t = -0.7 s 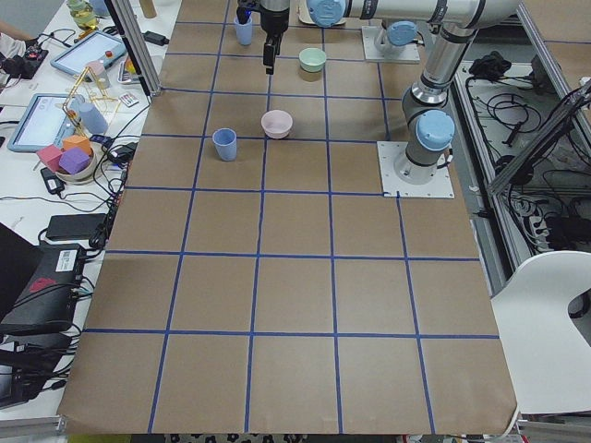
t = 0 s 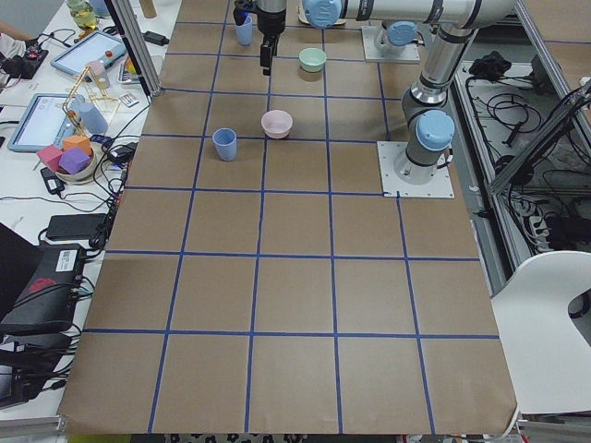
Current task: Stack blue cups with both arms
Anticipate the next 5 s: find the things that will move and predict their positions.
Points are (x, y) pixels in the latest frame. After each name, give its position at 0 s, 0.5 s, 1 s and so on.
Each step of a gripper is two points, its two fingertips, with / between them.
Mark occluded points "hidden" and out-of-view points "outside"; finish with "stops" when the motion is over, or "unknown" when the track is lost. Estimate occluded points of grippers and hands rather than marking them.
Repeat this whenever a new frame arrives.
blue cup: (225, 145) (225, 145) (225, 145) (225, 145) (228, 127) (233, 94) (238, 85) (244, 84) (250, 82) stops
right gripper: (266, 75)/(267, 70) (234, 103)/(232, 99) (213, 127)/(209, 123) (220, 137)/(218, 133) (227, 123)/(225, 119) (232, 88)/(231, 85) (234, 73)/(232, 69) (235, 63)/(232, 59) (236, 54)/(233, 48) (249, 59)/(246, 54) (263, 65)/(262, 62)

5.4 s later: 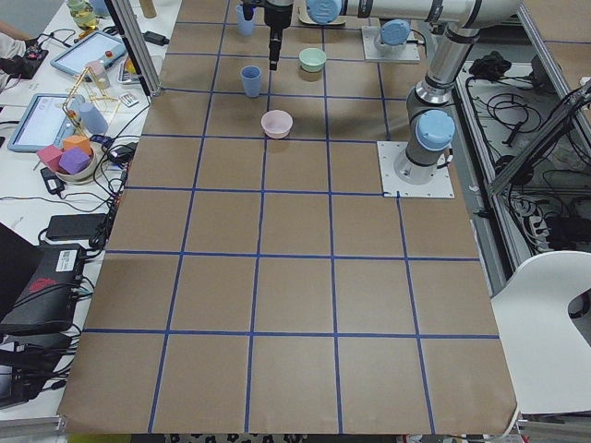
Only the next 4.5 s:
blue cup: (246, 19) (250, 31) (254, 42) (256, 52) (255, 60) (253, 64) (252, 67) stops
left gripper: (247, 13)/(247, 9) (251, 24)/(251, 20) (256, 34)/(256, 30) (258, 43)/(258, 40) (257, 50)/(257, 47) (253, 44)/(253, 39) (248, 36)/(249, 31) (244, 29)/(246, 23) outside outside

